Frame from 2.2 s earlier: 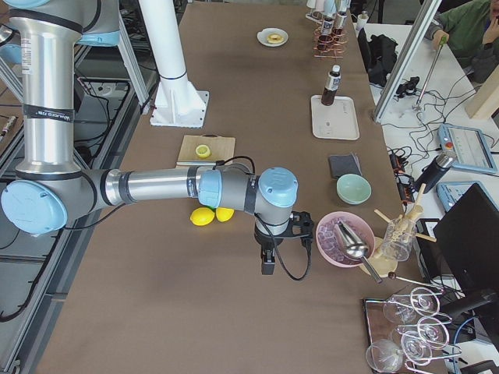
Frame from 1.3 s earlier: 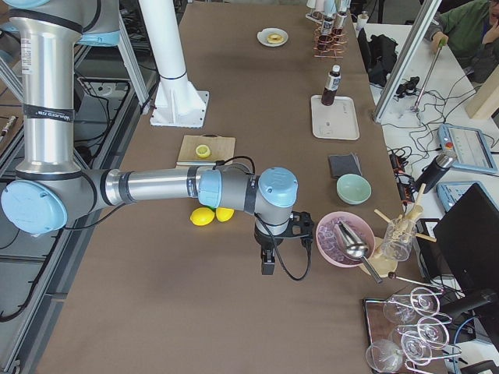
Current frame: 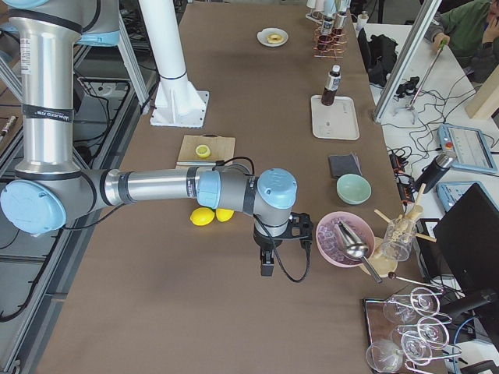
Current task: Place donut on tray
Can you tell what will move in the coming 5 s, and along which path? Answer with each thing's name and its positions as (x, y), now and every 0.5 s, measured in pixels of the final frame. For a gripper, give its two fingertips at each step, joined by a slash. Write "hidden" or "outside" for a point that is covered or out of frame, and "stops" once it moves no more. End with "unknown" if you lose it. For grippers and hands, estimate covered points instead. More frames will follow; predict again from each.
small white plate: (272, 37) (272, 37) (272, 37) (272, 37) (272, 38) (271, 38) (271, 39) (278, 45) (281, 55) (273, 72) (266, 89)
glazed yellow donut: (274, 38) (274, 38) (274, 38) (274, 39) (274, 39) (271, 40) (267, 41) (274, 46) (277, 56) (269, 74) (261, 92)
robot's left gripper: outside (287, 2)/(284, 5) (289, 17)/(286, 21) (281, 23)/(278, 28) (275, 27)/(272, 30) (273, 30)/(272, 30) (277, 29)/(277, 29) (287, 31)/(287, 31) (281, 45)/(281, 45) (268, 63)/(268, 63) (261, 79)/(261, 79)
robot's right gripper: (264, 243)/(265, 272) (265, 242)/(265, 270) (265, 240)/(265, 269) (264, 240)/(264, 269) (264, 240)/(264, 269) (264, 240)/(265, 269) (265, 238)/(266, 266) (270, 230)/(272, 259) (279, 212)/(283, 240) (286, 193)/(286, 218) (288, 164)/(285, 186)

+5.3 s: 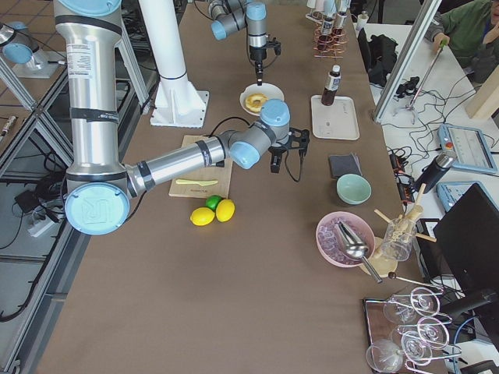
small white plate: (262, 99) (262, 102) (263, 106) (263, 106) (263, 106) (264, 106) (270, 107) (276, 109) (287, 110) (309, 111) (330, 112)
glazed yellow donut: (257, 102) (257, 105) (258, 108) (259, 109) (259, 109) (260, 109) (265, 110) (271, 111) (282, 112) (304, 113) (326, 113)
robot's left gripper: (259, 85)/(259, 85) (258, 90)/(258, 90) (259, 92)/(259, 92) (259, 92)/(259, 92) (259, 92)/(259, 92) (259, 92)/(259, 92) (261, 88)/(261, 90) (268, 65)/(267, 70) (275, 45)/(272, 51) (280, 37)/(277, 42) (281, 35)/(278, 41)
robot's right gripper: (280, 147)/(277, 168) (272, 118)/(266, 135) (263, 120)/(261, 126) (260, 121)/(258, 127) (259, 121)/(257, 126) (258, 123)/(258, 123) (258, 122)/(258, 122) (258, 122)/(258, 123) (277, 124)/(277, 124) (308, 120)/(308, 120) (325, 120)/(325, 120)

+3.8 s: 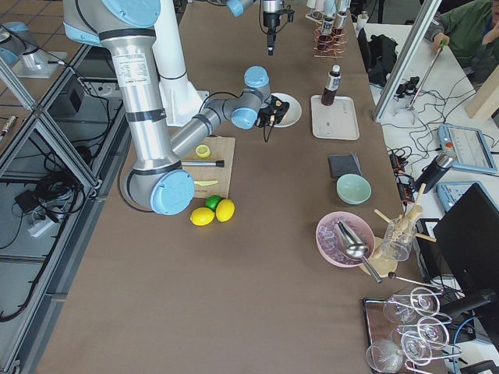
small white plate: (280, 110) (302, 111) (323, 112) (343, 113) (341, 114) stops
glazed yellow donut: (275, 112) (297, 113) (319, 113) (338, 114) (336, 115) stops
robot's left gripper: (273, 50)/(271, 55) (279, 38)/(276, 44) (281, 35)/(278, 41) (282, 34)/(279, 40) (282, 34)/(279, 40) (282, 34)/(279, 40) (287, 24)/(282, 31) (297, 2)/(291, 8) outside outside outside
robot's right gripper: (268, 124)/(268, 125) (298, 122)/(297, 122) (321, 118)/(320, 118) (328, 121)/(327, 121) (326, 121)/(326, 121) (326, 119)/(319, 127) (326, 134)/(315, 148) (309, 184)/(304, 204) (292, 234)/(293, 260) (280, 251)/(280, 280) (276, 254)/(276, 283)

